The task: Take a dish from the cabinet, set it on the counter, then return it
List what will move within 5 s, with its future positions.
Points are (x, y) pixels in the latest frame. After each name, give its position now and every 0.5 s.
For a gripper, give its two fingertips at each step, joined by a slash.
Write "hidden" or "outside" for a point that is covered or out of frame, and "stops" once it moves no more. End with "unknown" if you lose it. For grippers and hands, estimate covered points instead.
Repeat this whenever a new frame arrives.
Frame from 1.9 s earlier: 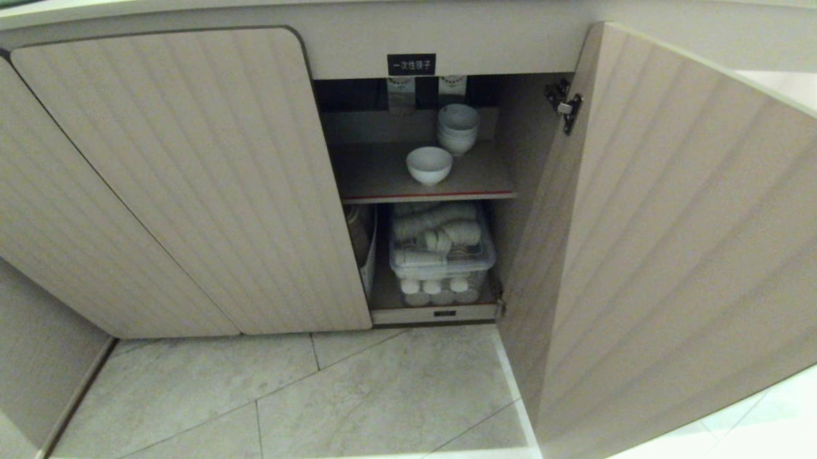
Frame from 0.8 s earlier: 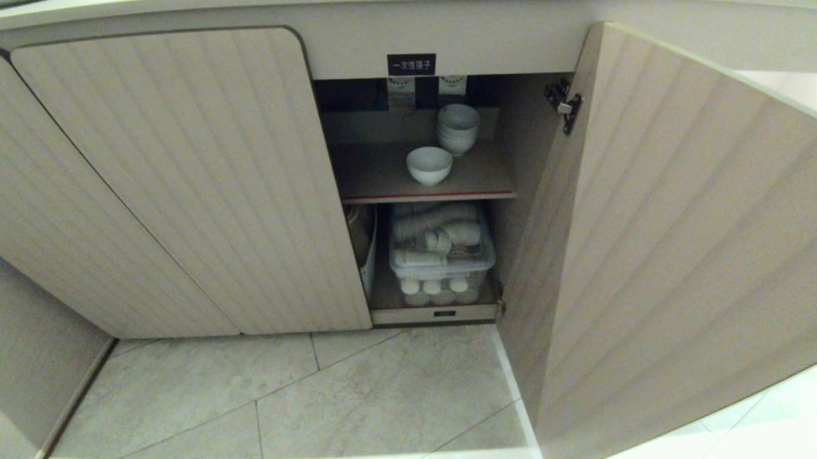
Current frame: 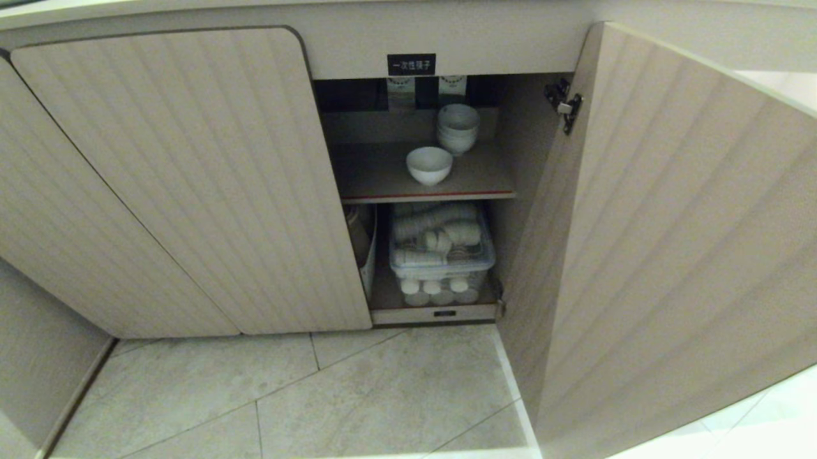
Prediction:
white bowl: (429, 164) (429, 164) (429, 164) (429, 164) (428, 161) (428, 152) (428, 142) (428, 138) (428, 138) (428, 138) (443, 138)

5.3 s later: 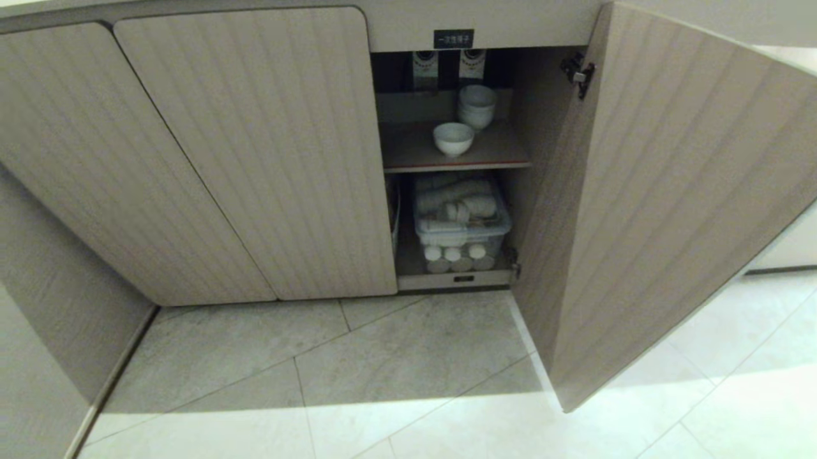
white bowl: (453, 139) (488, 139) (501, 139) (513, 140) (518, 140) (518, 140) (522, 147) (532, 166) (545, 190) (555, 208) (560, 218)

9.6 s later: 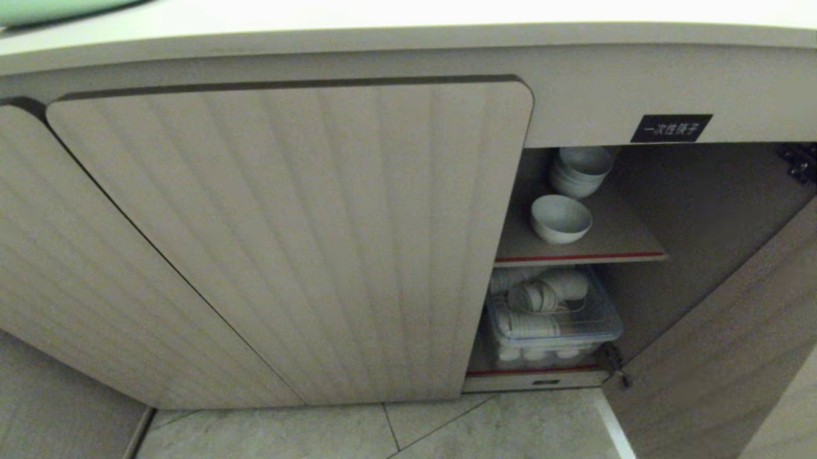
robot's right gripper: outside outside outside (736, 452)/(738, 451) (690, 435)/(692, 433) (642, 374)/(643, 373) (610, 316)/(611, 316) (589, 288)/(591, 288) (581, 262)/(583, 262) (580, 260)/(582, 260) (596, 268)/(598, 268)

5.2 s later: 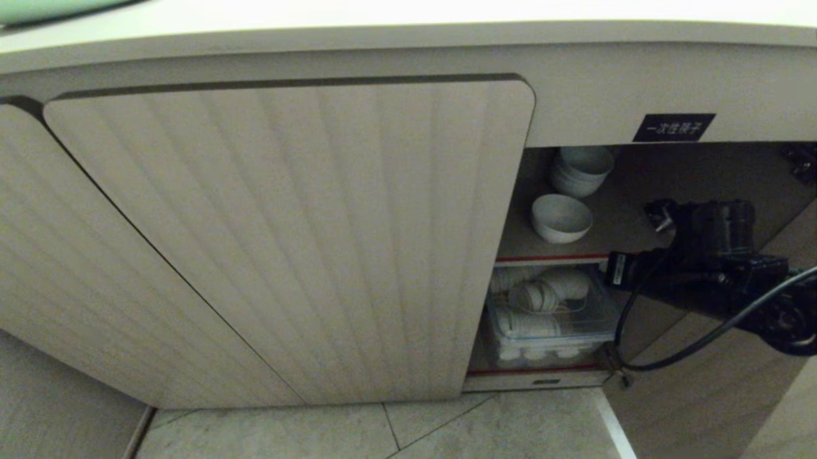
robot's right gripper: (603, 266)/(605, 266) (599, 262)/(616, 265) (584, 246)/(625, 253) (574, 234)/(622, 243) (565, 225)/(613, 236) (563, 218)/(611, 232) (558, 221)/(604, 238) (558, 222)/(601, 245) (556, 224)/(598, 250) (554, 220)/(594, 246) (552, 215)/(593, 239)

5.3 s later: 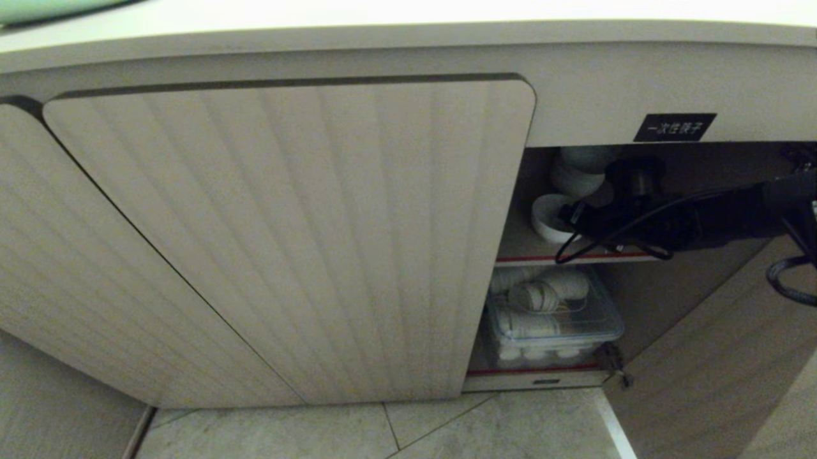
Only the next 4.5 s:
robot's right gripper: (552, 215)/(594, 237) (551, 214)/(594, 233) (550, 215)/(594, 232) (552, 215)/(597, 228) (554, 210)/(599, 224) (553, 210)/(598, 224) (551, 208)/(595, 222) stops

